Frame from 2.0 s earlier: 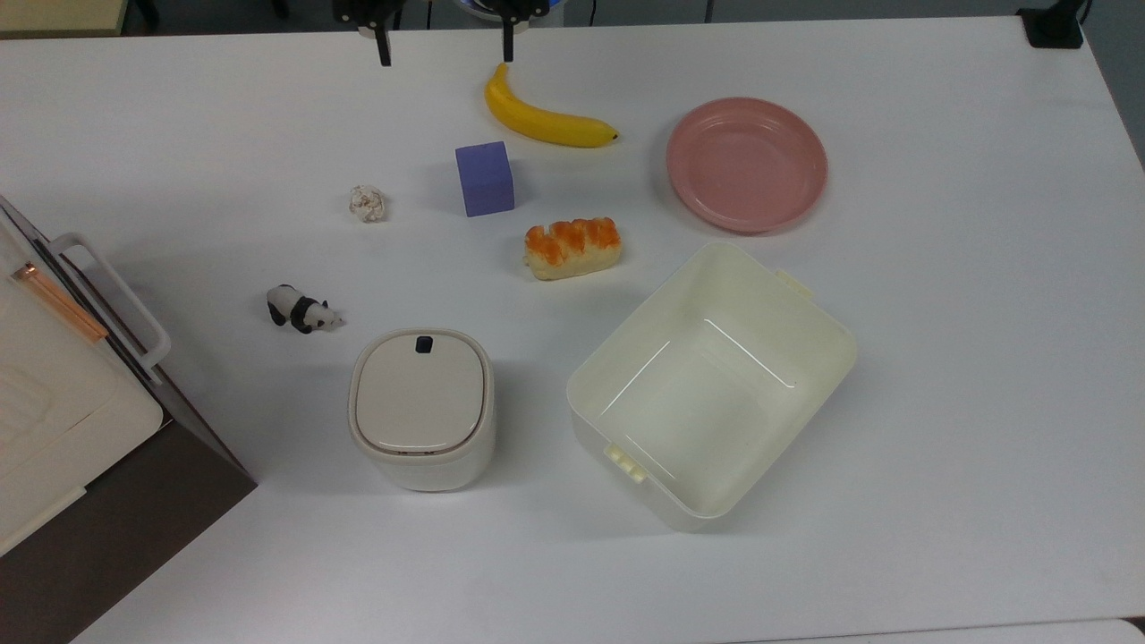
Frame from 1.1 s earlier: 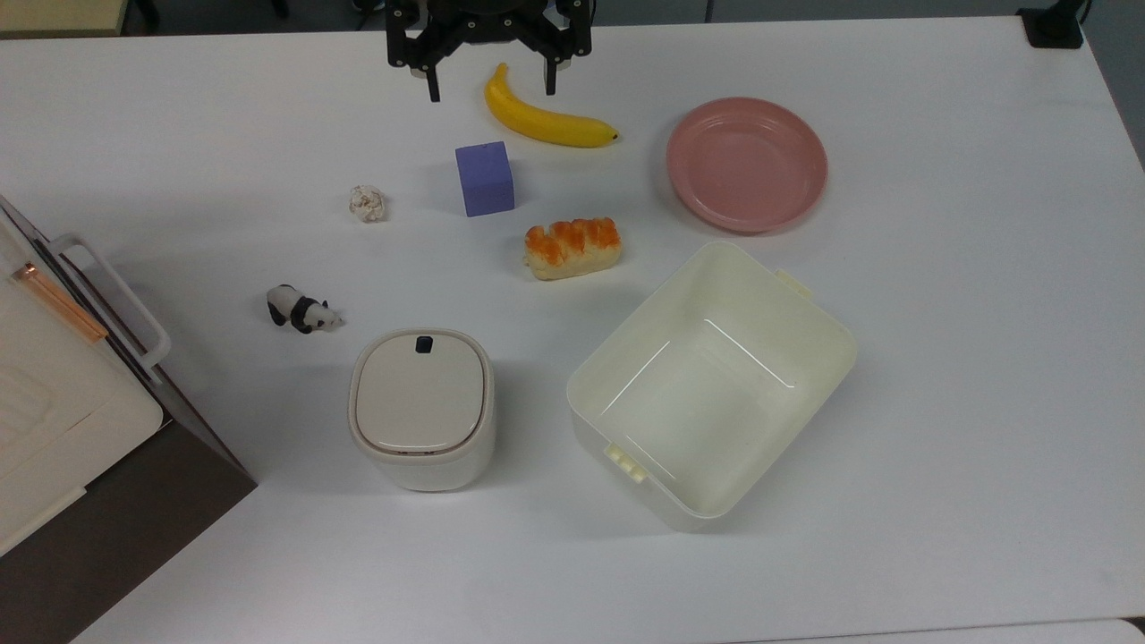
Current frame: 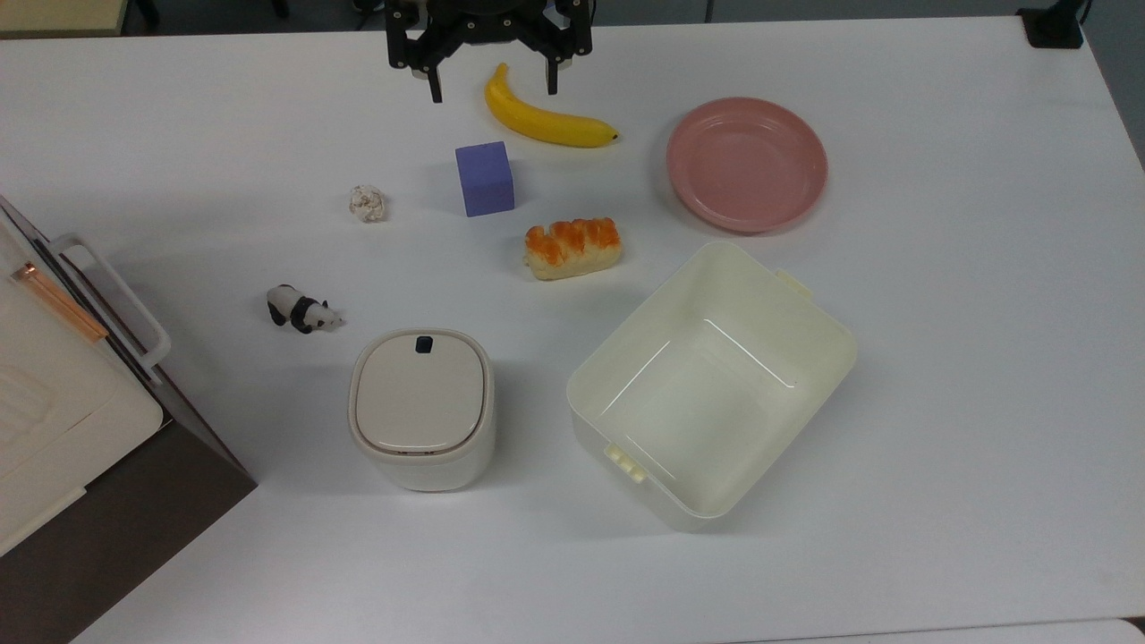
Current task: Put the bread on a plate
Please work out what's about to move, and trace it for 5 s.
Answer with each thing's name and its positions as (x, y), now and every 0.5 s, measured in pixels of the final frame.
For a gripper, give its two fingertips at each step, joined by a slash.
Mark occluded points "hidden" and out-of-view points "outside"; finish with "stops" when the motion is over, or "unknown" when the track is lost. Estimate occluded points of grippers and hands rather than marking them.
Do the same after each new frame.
gripper: (442, 93)/(546, 86) (452, 96)/(555, 87) (455, 99)/(555, 90) (461, 99)/(563, 89) (562, 149)/(654, 132) (610, 205)/(698, 197) (606, 203)/(691, 216) (577, 183)/(652, 220) (555, 189)/(614, 243) (584, 177)/(640, 231) (580, 183)/(634, 236)

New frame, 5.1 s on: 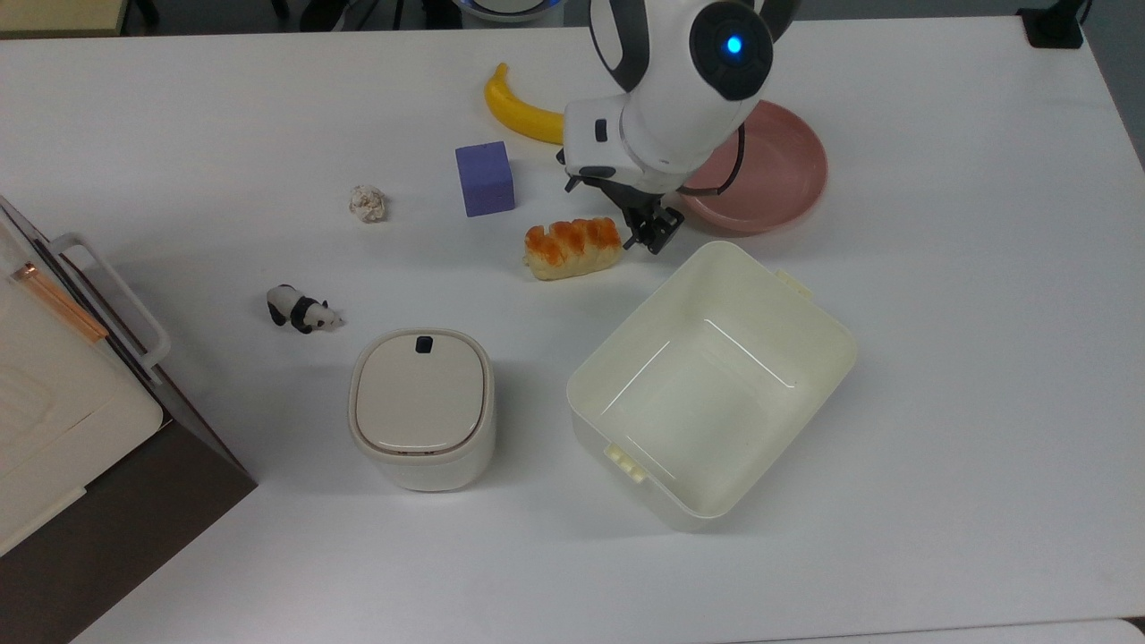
golden bread roll: (574, 249) (574, 249) (574, 249) (573, 249) (564, 247) (563, 247) (563, 249) (565, 252) (592, 238) (649, 194) (705, 159)
gripper: (577, 188)/(630, 241) (561, 202)/(615, 253) (554, 205)/(608, 256) (549, 208)/(602, 259) (547, 214)/(595, 262) (553, 226)/(587, 257) (562, 236)/(578, 250) (566, 238)/(581, 251) (592, 225)/(608, 236) (647, 185)/(667, 195) (699, 146)/(722, 154)

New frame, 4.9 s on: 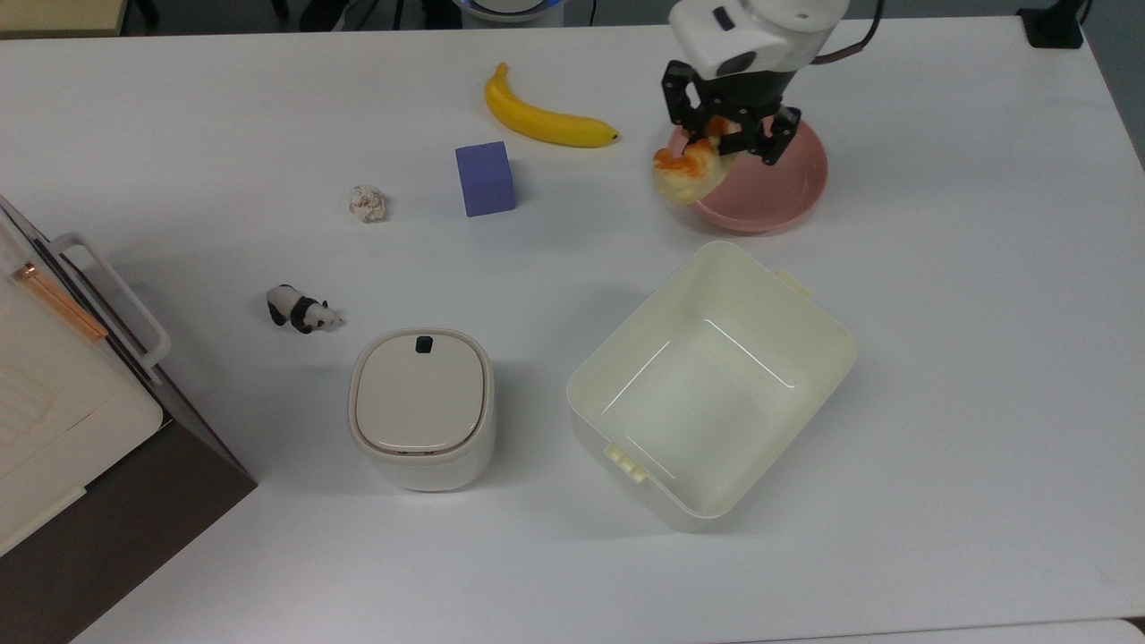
golden bread roll: (696, 163) (759, 135) (797, 115) (783, 152) (769, 186) stops
gripper: (692, 149)/(714, 158) (752, 119)/(775, 125) (788, 97)/(811, 100) (779, 92)/(826, 98) (776, 81)/(849, 91) (722, 107)/(804, 119) (588, 141)/(678, 157) (514, 128)/(609, 144) (480, 131)/(577, 144) (503, 131)/(600, 140) (505, 139)/(602, 146)

